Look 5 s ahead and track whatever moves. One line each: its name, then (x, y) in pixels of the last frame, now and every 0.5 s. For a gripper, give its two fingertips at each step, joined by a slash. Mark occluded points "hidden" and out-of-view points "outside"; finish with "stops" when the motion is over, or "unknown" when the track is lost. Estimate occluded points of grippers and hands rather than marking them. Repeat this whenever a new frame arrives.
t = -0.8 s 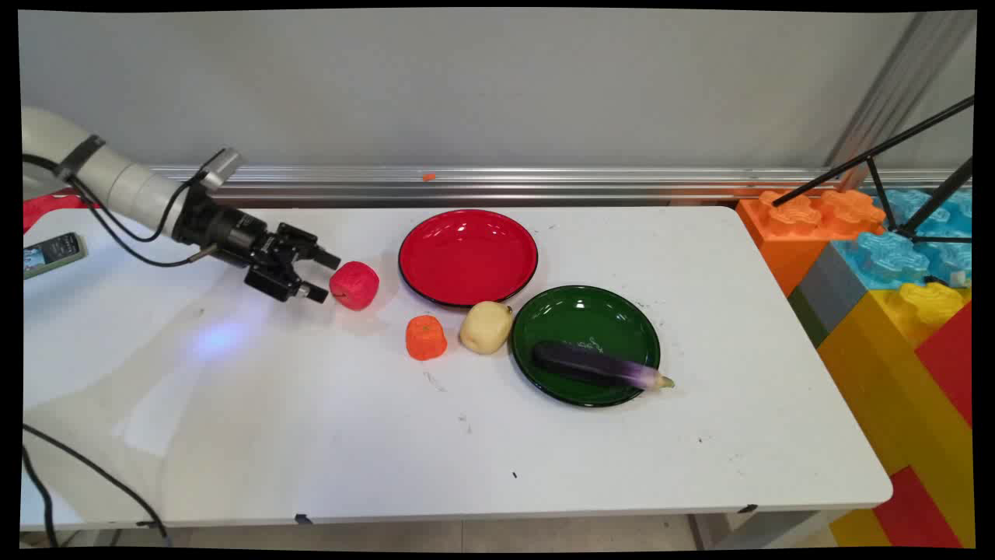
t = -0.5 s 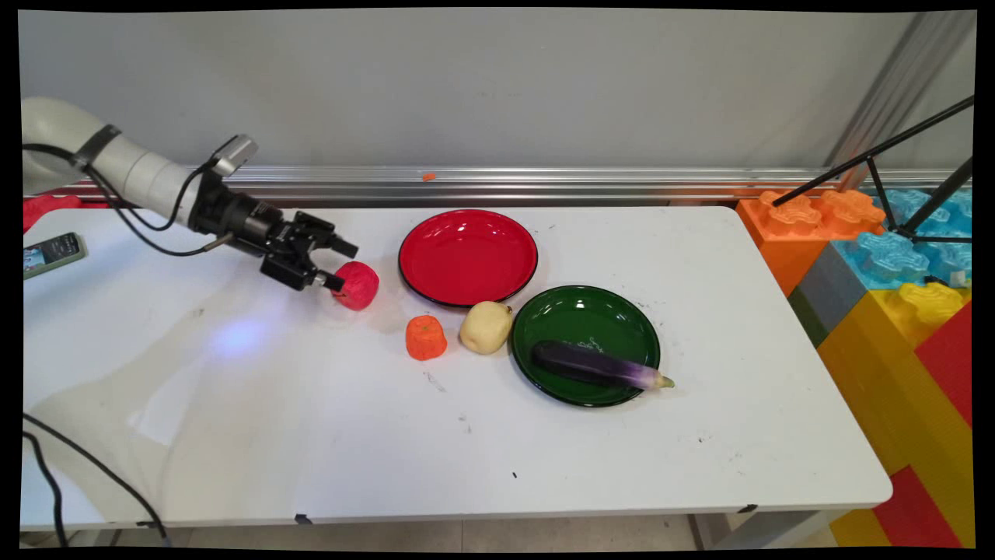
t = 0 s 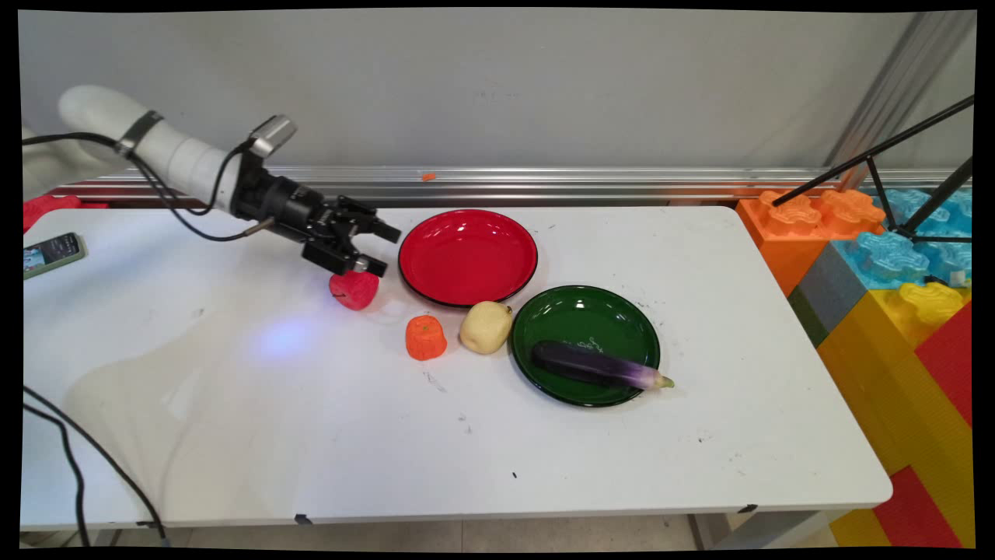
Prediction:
purple eggplant: (597, 366) (597, 366) (597, 366) (597, 366) (597, 366) (597, 366) (597, 366) (598, 361) (600, 351) (601, 341) (586, 329)
robot gripper: (384, 271)/(398, 236) (425, 279)/(440, 245) (467, 290)/(482, 256) (506, 316)/(524, 282) (528, 336)/(548, 302) (543, 346)/(567, 312) (550, 356)/(578, 321) (556, 359)/(581, 326) (559, 352)/(579, 323) (562, 345)/(577, 321) (544, 336)/(558, 312)

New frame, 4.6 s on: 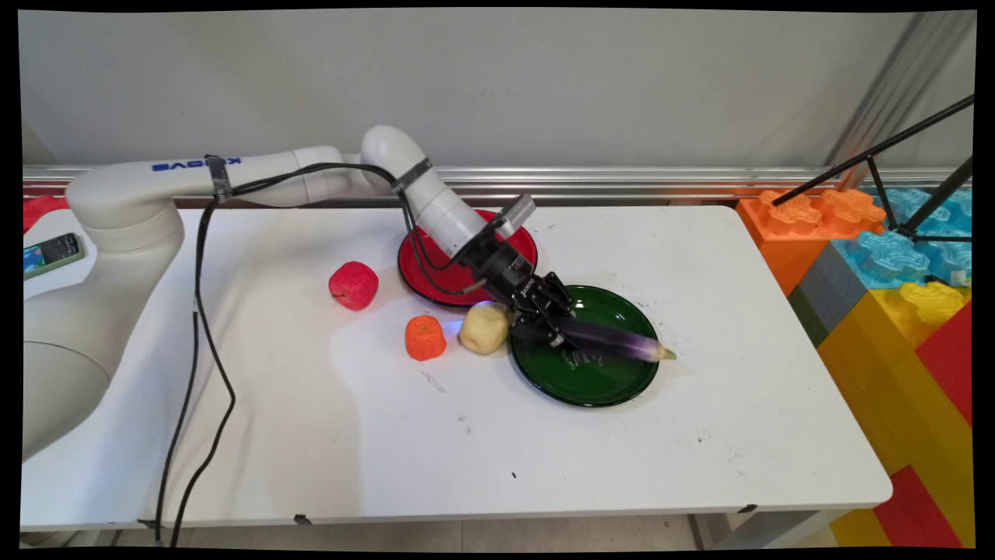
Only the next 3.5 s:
purple eggplant: (602, 339) (582, 326) (561, 313) (539, 301) (474, 319) (423, 350) (424, 364) (429, 377)
robot gripper: (563, 344)/(577, 320) (539, 334)/(553, 309) (516, 325)/(529, 298) (491, 316)/(504, 289) (431, 333)/(445, 303) (381, 362)/(395, 331) (383, 376)/(398, 346) (389, 389)/(406, 360)

